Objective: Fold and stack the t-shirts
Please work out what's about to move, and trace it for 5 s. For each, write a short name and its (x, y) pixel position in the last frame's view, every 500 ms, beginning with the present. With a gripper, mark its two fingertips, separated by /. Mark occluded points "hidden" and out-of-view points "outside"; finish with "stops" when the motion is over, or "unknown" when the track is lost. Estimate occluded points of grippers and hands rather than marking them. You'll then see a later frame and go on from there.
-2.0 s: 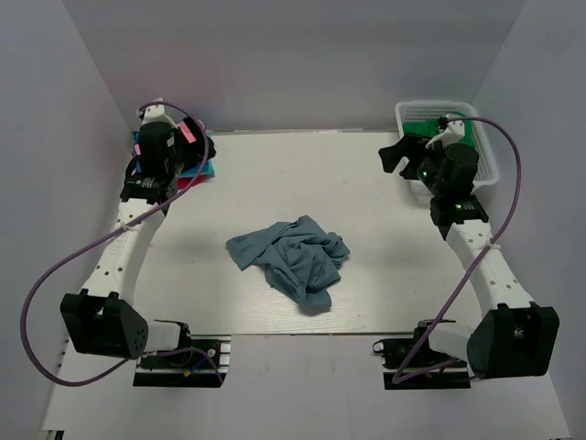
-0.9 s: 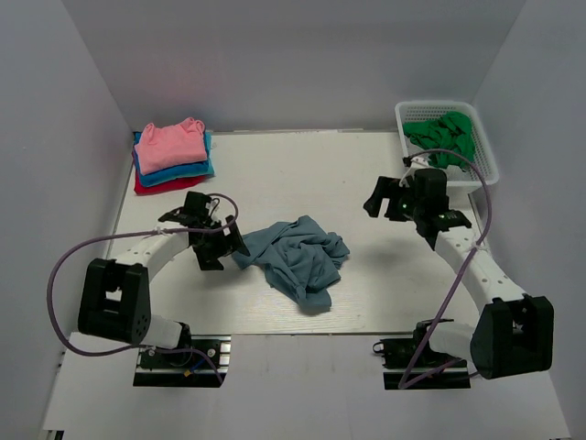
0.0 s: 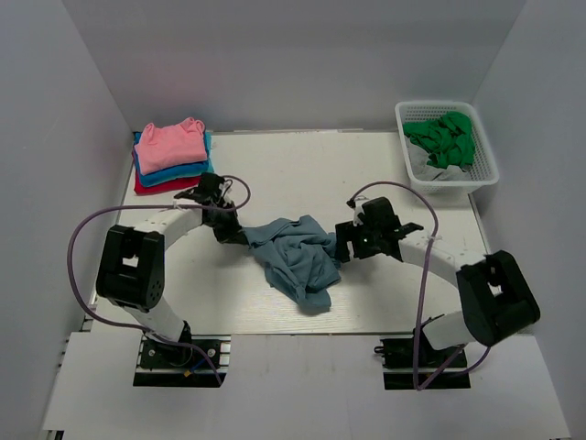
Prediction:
blue-grey t-shirt: (297, 257) (297, 243) (310, 168) (322, 131) (316, 156) (319, 220) (323, 208) (323, 207) (321, 215) (299, 257) (298, 260)
robot's left gripper: (247, 242)/(247, 242) (246, 201)/(246, 201) (219, 105)/(219, 105) (183, 58)/(183, 58) (132, 15)/(132, 15) (210, 178)/(234, 166) (227, 158)/(252, 147) (247, 161)/(269, 152) (238, 193)/(262, 184) (224, 281)/(254, 270) (207, 242)/(234, 228)
robot's right gripper: (336, 256)/(357, 250) (341, 227)/(341, 227) (374, 138)/(374, 138) (418, 81)/(418, 81) (440, 62)/(440, 62) (333, 142)/(359, 132) (340, 174)/(367, 170) (341, 230)/(367, 229) (349, 234)/(375, 236) (355, 226)/(380, 226) (349, 242)/(373, 242)

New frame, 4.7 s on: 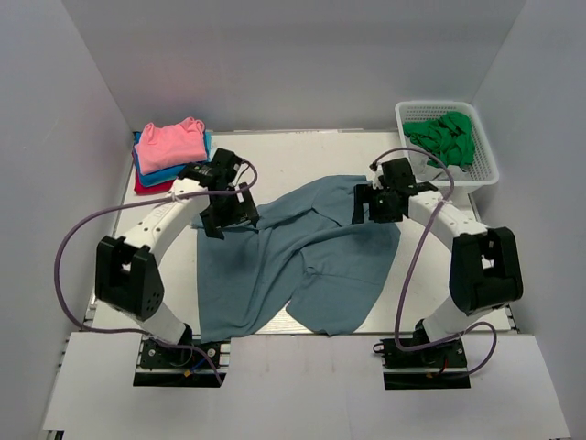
blue-grey t-shirt: (298, 260) (299, 260) (300, 259) (301, 258) (301, 258) (301, 258) (301, 258) (301, 258) (301, 258) (301, 257) (301, 249)
robot's left gripper: (224, 237)/(253, 226) (195, 244)/(219, 227) (187, 231)/(208, 212) (196, 225)/(198, 222) (199, 220)/(199, 220) (197, 211)/(197, 211) (198, 211)/(198, 211) (197, 207)/(197, 207) (200, 195)/(200, 195) (198, 189)/(198, 189) (203, 167)/(203, 167)
robot's right gripper: (353, 222)/(378, 221) (353, 248)/(377, 249) (366, 242)/(391, 245) (359, 205)/(384, 206) (357, 199)/(382, 203) (369, 198)/(392, 209) (375, 193)/(392, 205) (381, 200)/(382, 201) (387, 193)/(387, 193) (399, 194)/(399, 194) (402, 149)/(402, 149)

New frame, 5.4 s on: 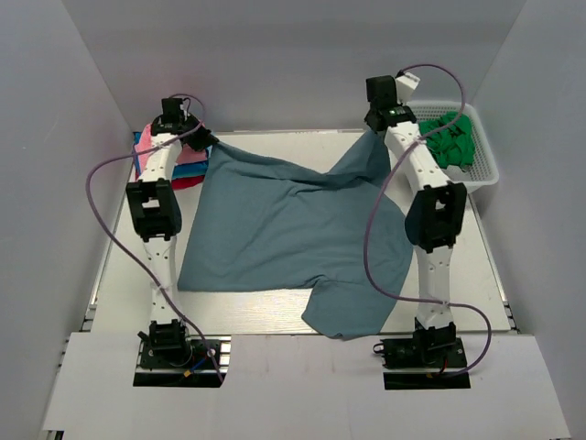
blue-grey t-shirt: (302, 229) (301, 228) (300, 228) (298, 229) (287, 235) (287, 235) (287, 236) (285, 235) (281, 233) (277, 231) (276, 229)
robot's left gripper: (217, 140)/(217, 140) (214, 139)/(229, 120) (240, 163)/(261, 151) (221, 236)/(245, 222) (213, 204)/(238, 191) (247, 227)/(271, 217) (234, 232)/(260, 222) (213, 219)/(240, 213) (220, 201)/(246, 198) (278, 209)/(302, 210) (301, 250)/(322, 256)
robot's right gripper: (381, 120)/(382, 121) (360, 118)/(386, 126) (351, 190)/(377, 196) (346, 244)/(371, 245) (328, 245)/(352, 240) (350, 202)/(376, 207) (352, 196)/(377, 201) (357, 187)/(382, 192) (347, 179)/(371, 180) (343, 191)/(366, 193) (347, 181)/(370, 186)

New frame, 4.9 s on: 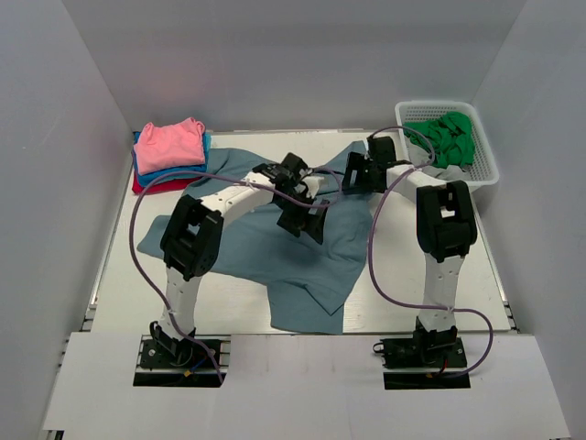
blue-grey t-shirt: (275, 229) (282, 227) (287, 226) (287, 226) (292, 225) (308, 216) stops
robot's left gripper: (301, 236)/(322, 242) (306, 257)/(326, 263) (330, 232)/(351, 239) (240, 206)/(270, 206) (203, 215)/(230, 207) (208, 211)/(234, 202) (190, 251)/(219, 238) (193, 310)/(216, 289) (193, 295)/(211, 275) (206, 287)/(206, 287) (205, 280)/(205, 280)
robot's right gripper: (344, 184)/(367, 189) (352, 164)/(375, 170) (353, 169)/(377, 173) (343, 228)/(369, 231) (354, 236)/(381, 242) (369, 203)/(394, 207) (370, 218)/(397, 223) (378, 241)/(405, 253) (378, 242)/(405, 254) (382, 250)/(409, 263) (383, 290)/(410, 306)

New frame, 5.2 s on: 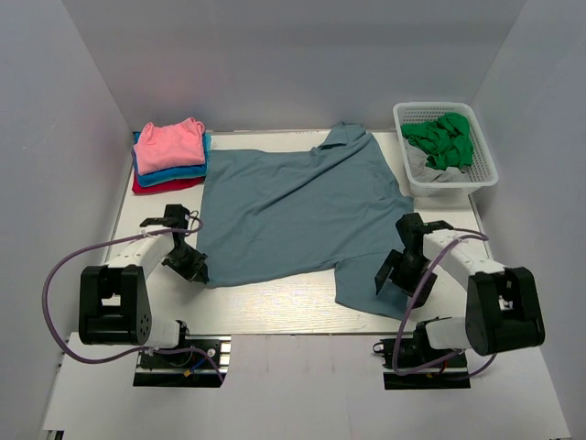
blue-grey t-shirt: (309, 215) (309, 216) (309, 218) (309, 217) (310, 211) (310, 200) (310, 196) stops
robot's left gripper: (205, 281)/(205, 281) (206, 278)/(206, 278) (206, 287)/(206, 287) (207, 286)/(207, 286) (207, 253)/(207, 253) (210, 227)/(210, 227) (205, 224)/(205, 224) (203, 217)/(203, 217) (200, 220)/(211, 195) (191, 208)/(204, 184) (221, 211)/(238, 189)
robot's right gripper: (379, 294)/(405, 310) (385, 312)/(385, 312) (389, 310)/(389, 310) (388, 316)/(388, 316) (385, 260)/(385, 260) (372, 207)/(372, 207) (379, 200)/(379, 200) (389, 204)/(389, 204) (367, 177)/(384, 191) (374, 174)/(397, 190) (368, 200)/(393, 208)

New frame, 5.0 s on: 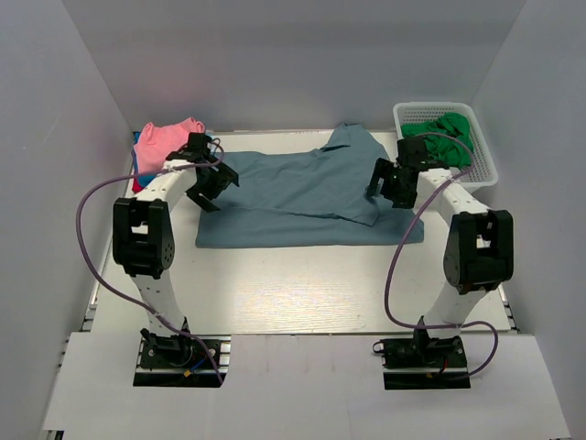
blue-grey t-shirt: (310, 194) (311, 196) (311, 210) (311, 219) stops
robot's left gripper: (218, 208)/(236, 187) (219, 229)/(239, 209) (212, 252)/(232, 233) (202, 225)/(224, 205) (194, 222)/(217, 203) (192, 224)/(215, 205) (189, 218)/(212, 199) (193, 218)/(216, 199) (198, 223)/(222, 205) (198, 231)/(222, 213) (198, 230)/(222, 212)
robot's right gripper: (368, 196)/(393, 205) (369, 215)/(393, 224) (374, 248)/(399, 258) (363, 241)/(390, 244) (375, 244)/(384, 245) (371, 229)/(371, 229) (342, 208)/(354, 217) (340, 199)/(364, 210) (331, 216)/(356, 212) (341, 222)/(352, 217) (344, 214)/(344, 214)

